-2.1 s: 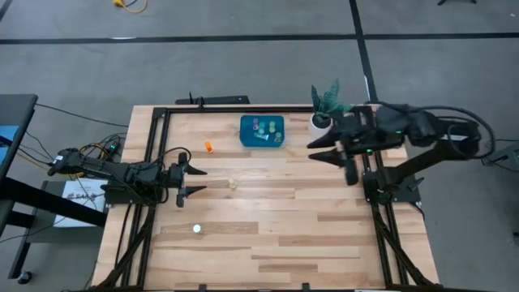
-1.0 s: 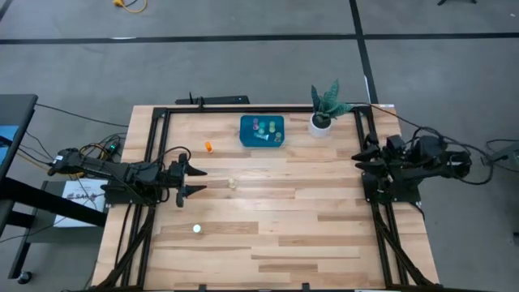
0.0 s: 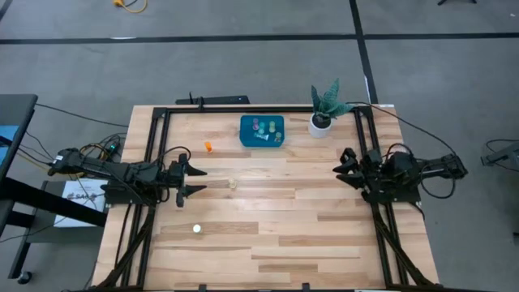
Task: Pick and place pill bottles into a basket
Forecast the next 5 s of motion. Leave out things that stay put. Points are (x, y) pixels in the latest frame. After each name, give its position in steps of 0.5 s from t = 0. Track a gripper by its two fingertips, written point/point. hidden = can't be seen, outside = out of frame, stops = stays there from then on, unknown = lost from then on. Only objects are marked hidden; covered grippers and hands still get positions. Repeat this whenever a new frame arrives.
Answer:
robot's left gripper: (208, 174)/(207, 186) (208, 174)/(207, 186) (208, 174)/(207, 186) (208, 172)/(208, 183) (198, 146)/(202, 157) (187, 114)/(197, 122) (198, 129)/(206, 135) (204, 139)/(211, 145) (203, 140)/(210, 147) (204, 142)/(210, 148) (209, 138)/(212, 141)
robot's right gripper: (337, 176)/(334, 170) (327, 184)/(325, 178) (326, 179)/(324, 174) stops

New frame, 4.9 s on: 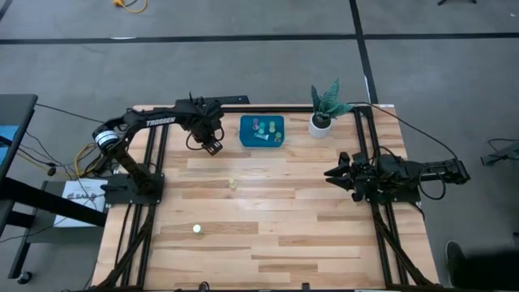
robot's left gripper: (207, 143)/(209, 146) (237, 113)/(239, 115) (243, 119)/(246, 121) (242, 121)/(244, 124) (247, 126)/(249, 130) (245, 122)/(246, 126) (246, 126)/(248, 130) (245, 121)/(249, 126) (245, 117)/(249, 124) (240, 134)/(242, 144) (236, 163)/(238, 174)

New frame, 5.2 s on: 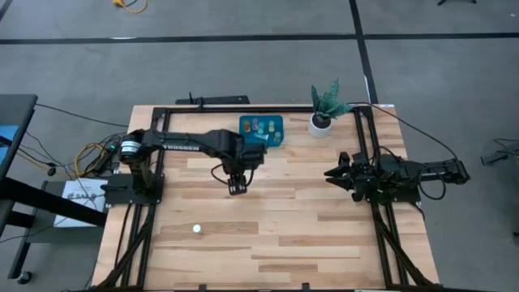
robot's left gripper: (236, 171)/(238, 181) (227, 173)/(230, 182) (228, 173)/(232, 181) (231, 174)/(235, 182) (229, 169)/(237, 175) (225, 183)/(234, 184) (227, 183)/(230, 184) (254, 154)/(256, 155) (249, 122)/(251, 124) (251, 135)/(251, 138) (249, 130)/(252, 136)

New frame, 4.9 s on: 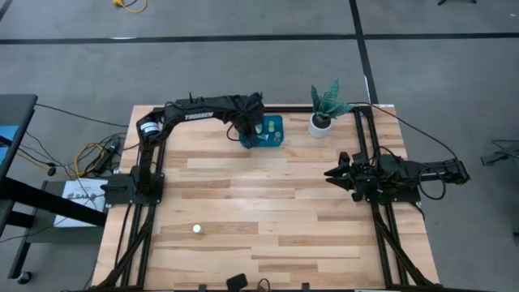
white-capped pill bottle: (197, 229) (197, 229) (197, 229) (197, 229) (197, 229) (197, 229) (198, 228) (199, 228) hidden (236, 159) (245, 131)
robot's left gripper: (251, 131)/(252, 136) (249, 123)/(252, 129) (210, 142)/(212, 150) (185, 193)/(186, 203) (191, 221)/(191, 231) (194, 221)/(195, 234) (198, 221)/(199, 235) (199, 221)/(200, 233) (202, 221)/(203, 226) (227, 172)/(229, 176) (246, 120)/(249, 124)

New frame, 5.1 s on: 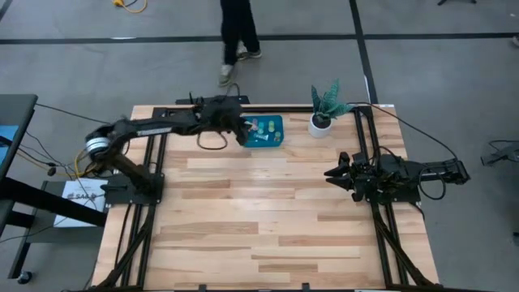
white-capped pill bottle: (247, 124) hidden hidden hidden hidden hidden (270, 131) stops
robot's left gripper: (248, 122)/(251, 125) (267, 125)/(269, 129) (267, 129)/(269, 133) (269, 128)/(270, 132) (271, 127)/(273, 132) (269, 124)/(273, 132) (281, 100)/(283, 110) (264, 92)/(265, 104) (233, 95)/(230, 110) (202, 108)/(200, 123) (167, 121)/(167, 134)

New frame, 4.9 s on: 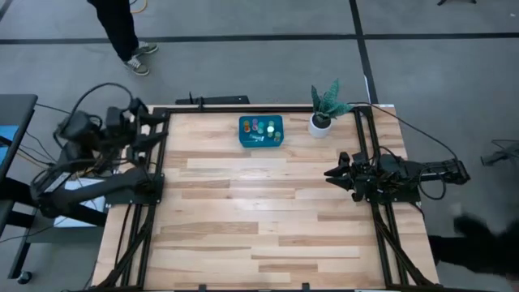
robot's left gripper: (171, 117)/(171, 130) (152, 133)/(152, 145) (173, 139)/(173, 150) (185, 140)/(184, 149) (195, 143)/(193, 152) (196, 139)/(200, 147) stops

